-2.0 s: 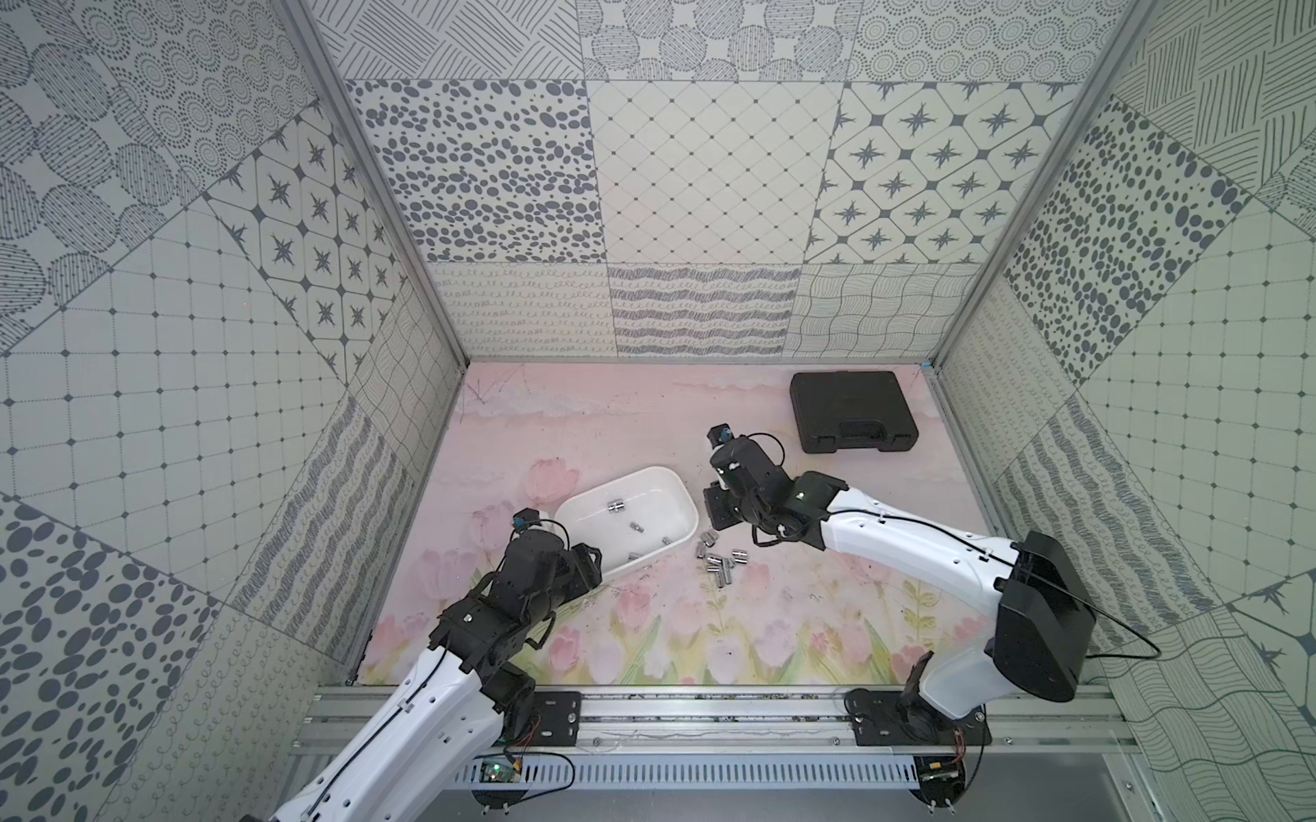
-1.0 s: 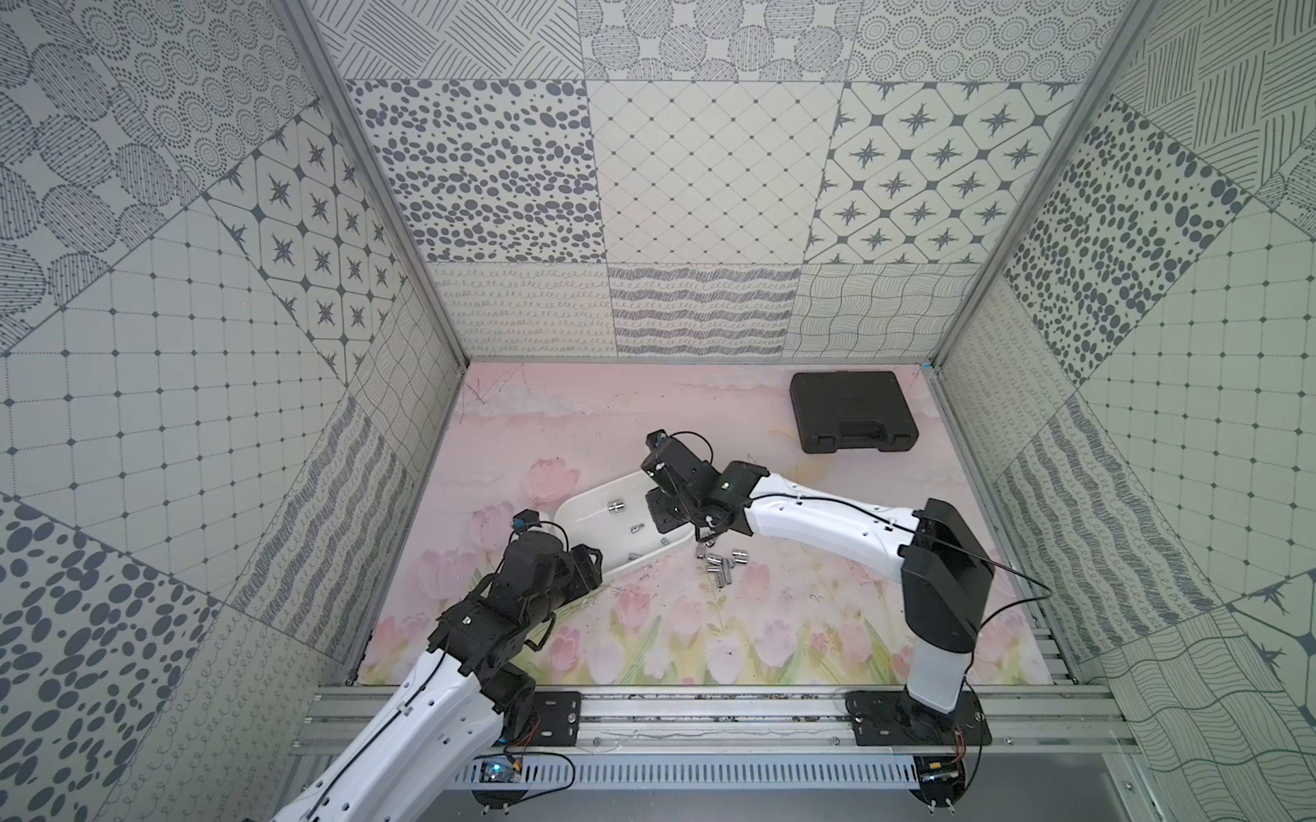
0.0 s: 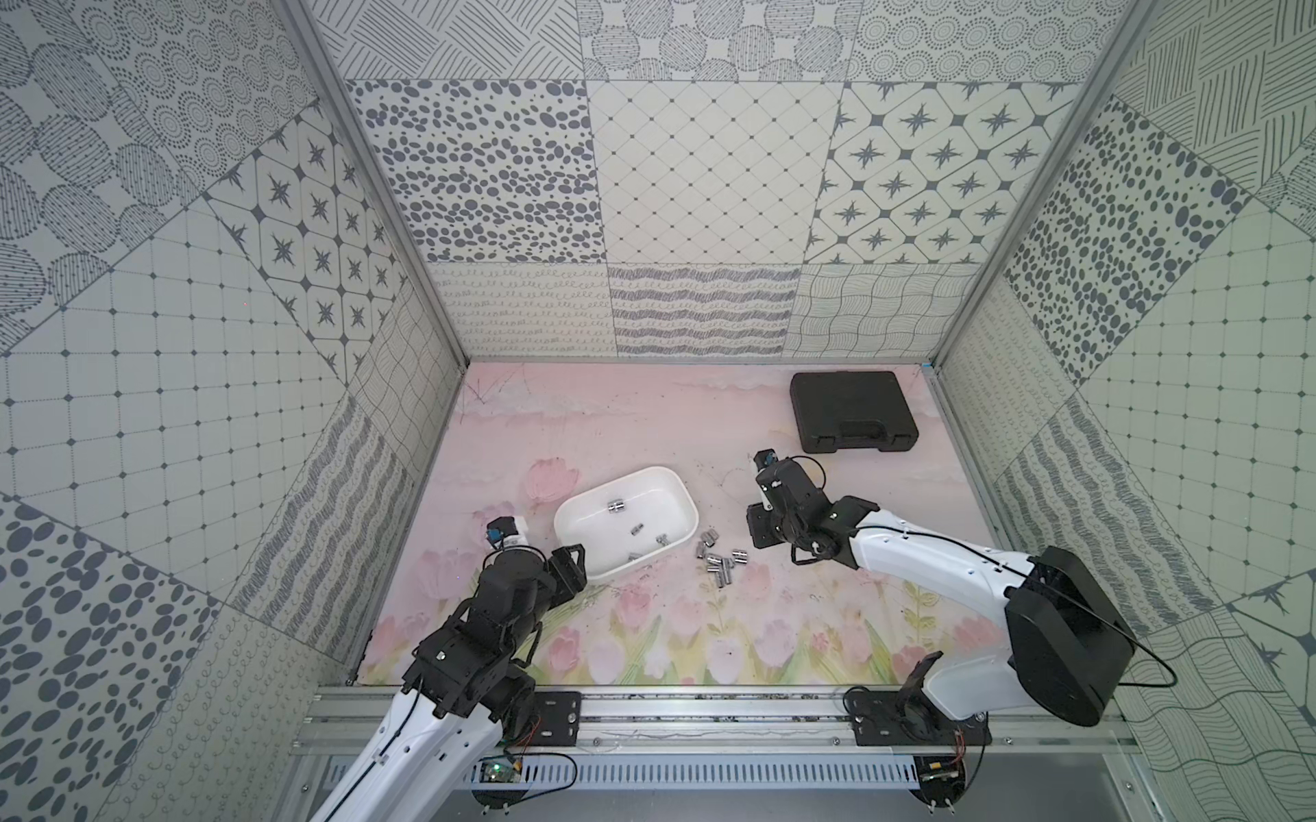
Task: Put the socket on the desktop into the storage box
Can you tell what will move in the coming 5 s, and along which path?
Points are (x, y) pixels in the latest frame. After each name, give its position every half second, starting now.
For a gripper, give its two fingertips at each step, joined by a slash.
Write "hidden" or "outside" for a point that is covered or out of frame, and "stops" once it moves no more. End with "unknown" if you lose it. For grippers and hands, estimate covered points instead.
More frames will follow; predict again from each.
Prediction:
small silver socket: (635, 528) (636, 535) (632, 540) (627, 547) (625, 552) (624, 553) (617, 553) (606, 552) (595, 551) stops
right gripper: (753, 534)/(761, 522) (740, 537)/(748, 524) (724, 540)/(732, 527) (715, 540)/(723, 529) (713, 540)/(721, 530) (711, 540)/(719, 531) (712, 538)/(718, 532) (713, 538)/(719, 531) (715, 538)/(721, 531) (684, 524)/(690, 516) (639, 524)/(646, 516)

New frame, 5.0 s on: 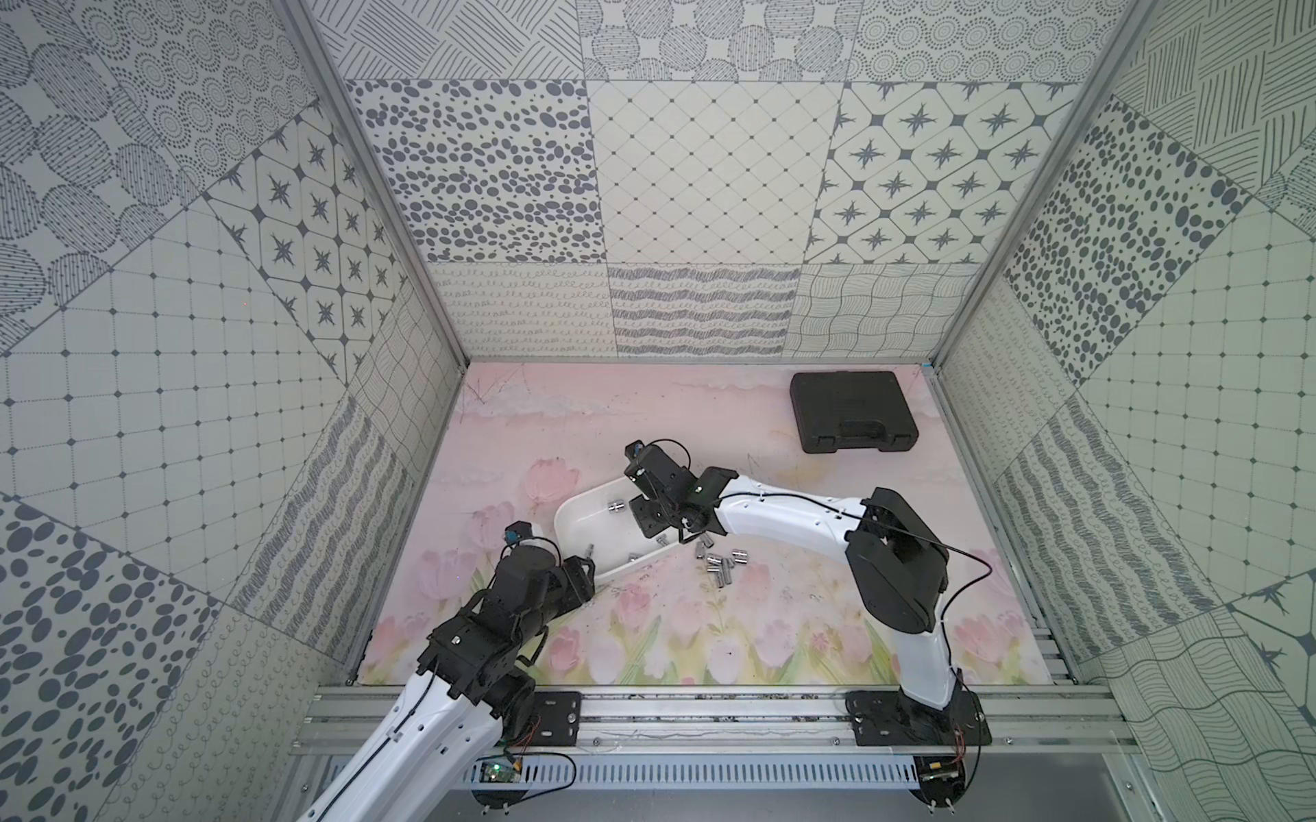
right gripper: (639, 524)/(646, 516) (663, 533)/(670, 524) (687, 542)/(695, 532) (711, 551)/(720, 540) (707, 549)/(716, 538) (707, 549)/(716, 538) (707, 547)/(714, 538) (707, 547)/(714, 538) (724, 528)/(730, 520) (715, 542)/(723, 533) (706, 555)/(716, 545)

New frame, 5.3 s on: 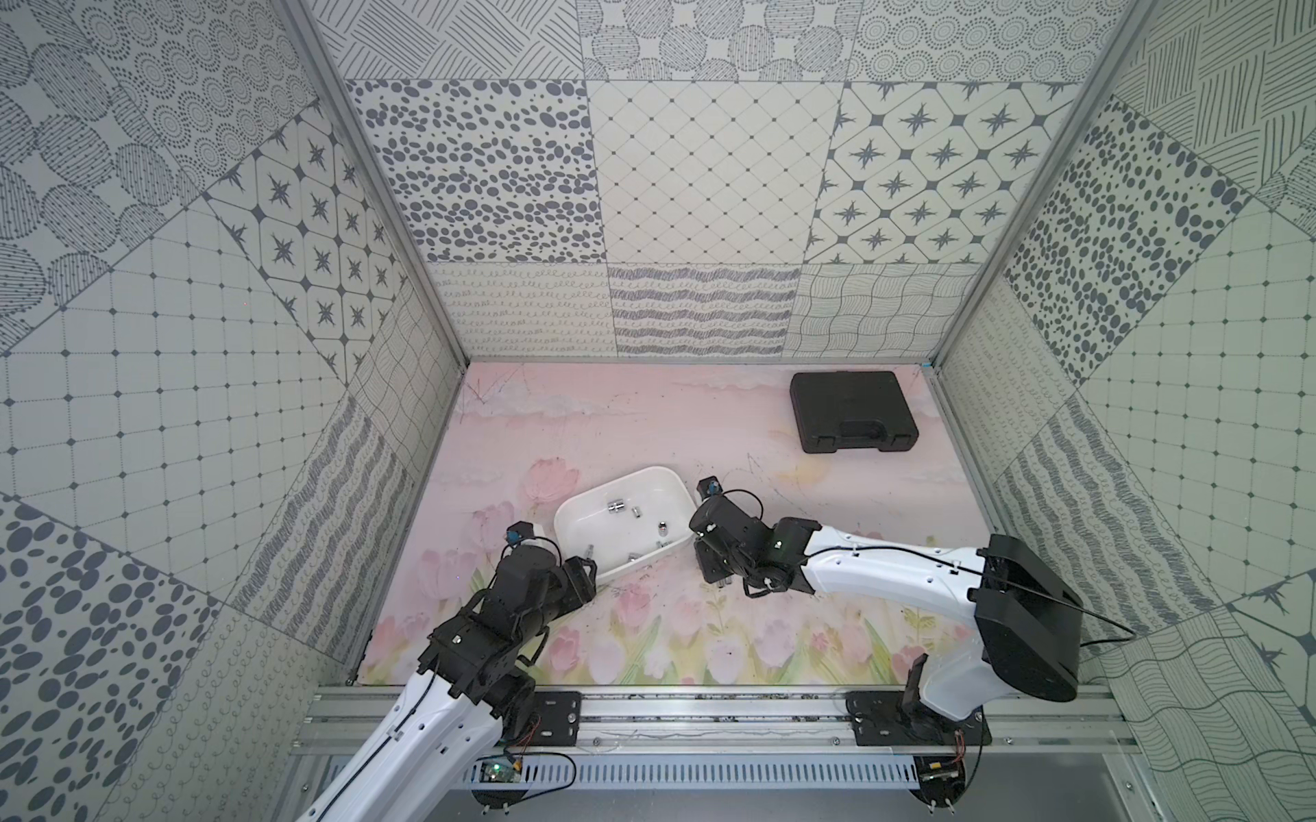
small silver socket: hidden hidden hidden hidden hidden hidden hidden (635, 545) (625, 547) (614, 549) (599, 551)
right gripper: (701, 563)/(711, 553) (691, 561)/(701, 551) (689, 559)/(699, 549) (689, 557)/(697, 549) (690, 558)/(699, 550) (694, 562)/(702, 554) (651, 542)/(660, 534) (656, 531)/(666, 522) (740, 559)/(750, 548) (743, 574)/(749, 561) (721, 567)/(727, 554)

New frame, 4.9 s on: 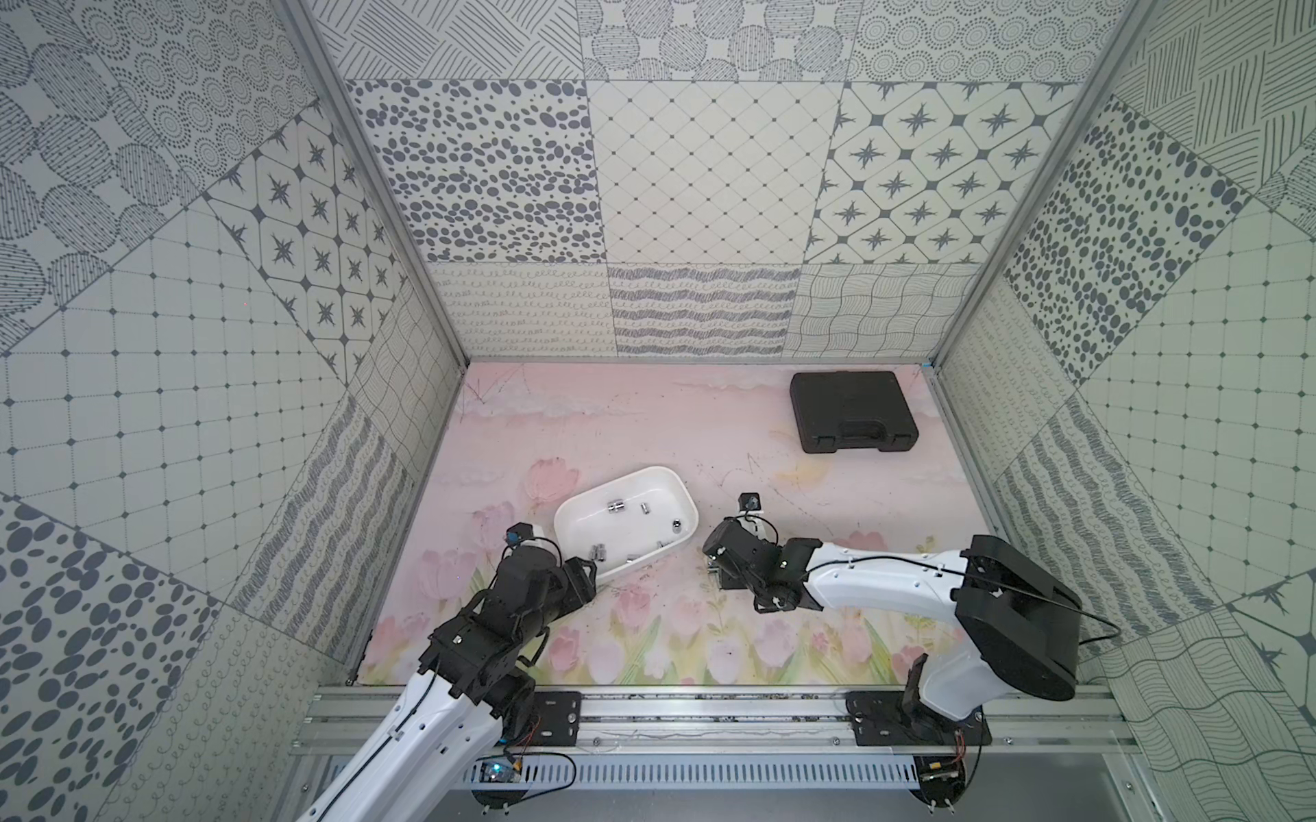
small silver socket: (716, 559) hidden hidden hidden hidden hidden hidden hidden (652, 536) stops
right gripper: (722, 567)/(728, 555) (717, 565)/(724, 553) (716, 563)/(721, 553) (716, 563)/(720, 555) (717, 559)/(721, 551) (703, 541)/(707, 533) (648, 535)/(653, 527) (654, 534)/(660, 522) (752, 575)/(759, 563) (726, 575)/(732, 563) (720, 571)/(726, 559)

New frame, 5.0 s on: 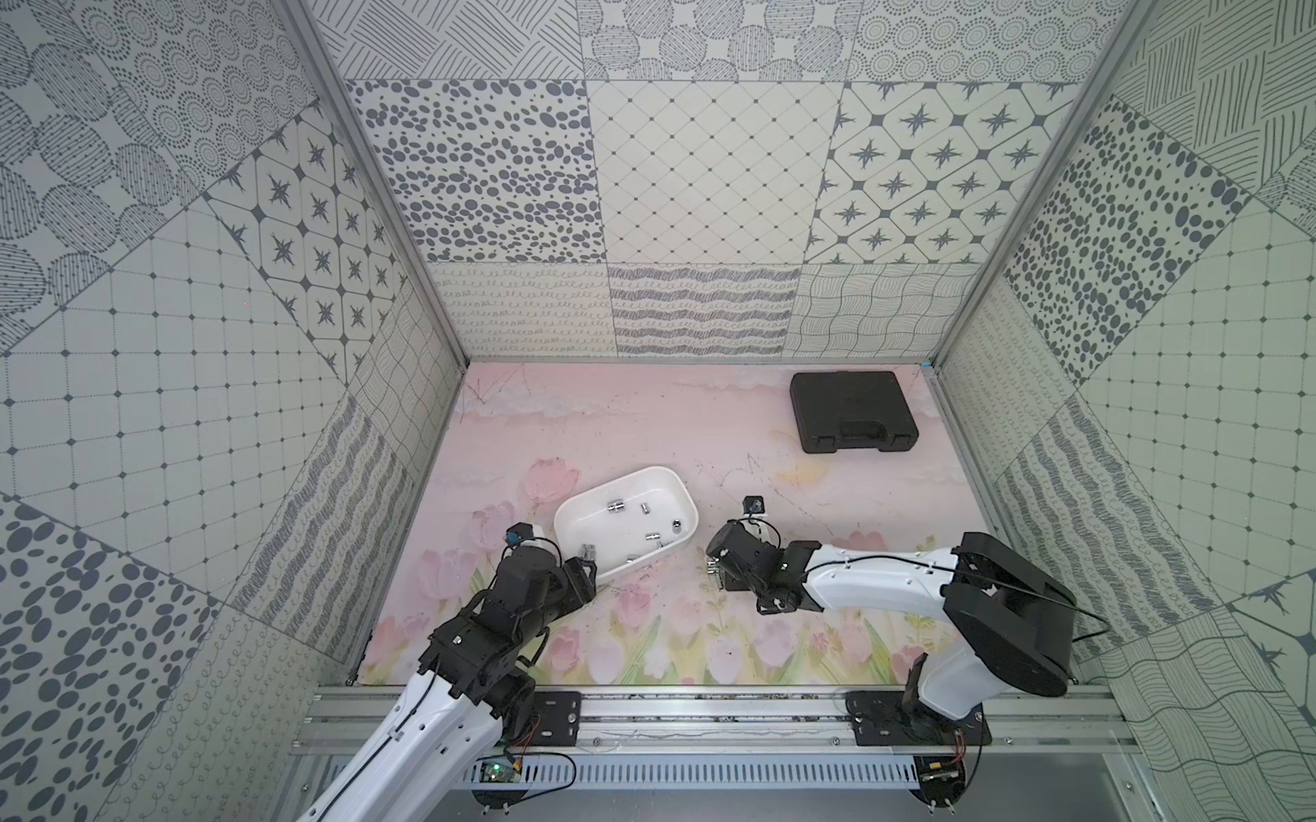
small silver socket: (714, 567) (714, 567) (714, 567) (714, 567) hidden hidden hidden (652, 518) stops
right gripper: (720, 571)/(726, 559) (718, 571)/(724, 561) (718, 571)/(723, 561) (719, 568)/(723, 560) (702, 554)/(706, 545) (683, 550)/(688, 541) (719, 567)/(726, 557) (736, 580)/(744, 570) (726, 586)/(734, 575) stops

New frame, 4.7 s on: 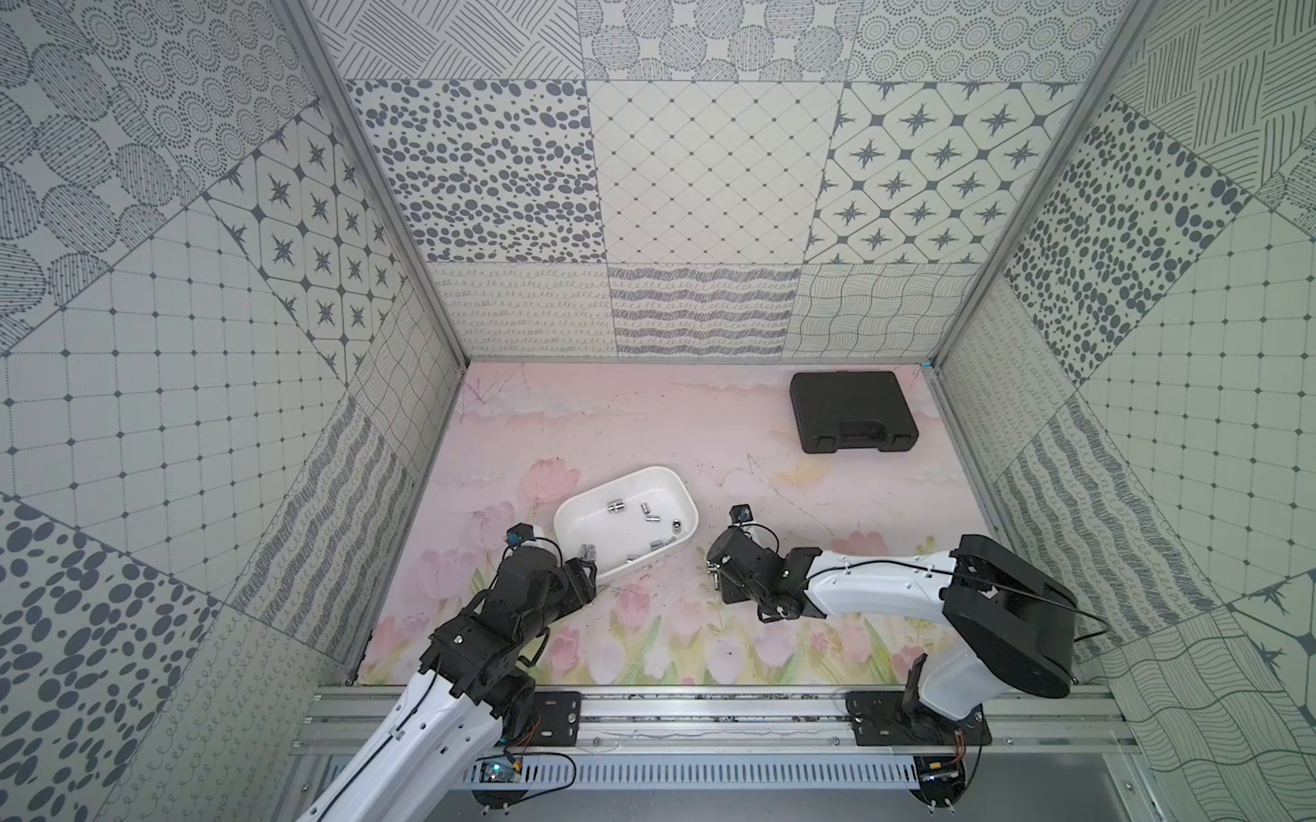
right gripper: (722, 582)/(730, 571) (720, 580)/(728, 571) (719, 570)/(727, 562) (718, 561)/(726, 552) (723, 561)/(732, 552) (733, 574)/(741, 564) (729, 575)/(737, 565) (726, 573)/(734, 565) (726, 573)/(732, 565) (689, 555)/(696, 547) (645, 536)/(652, 527)

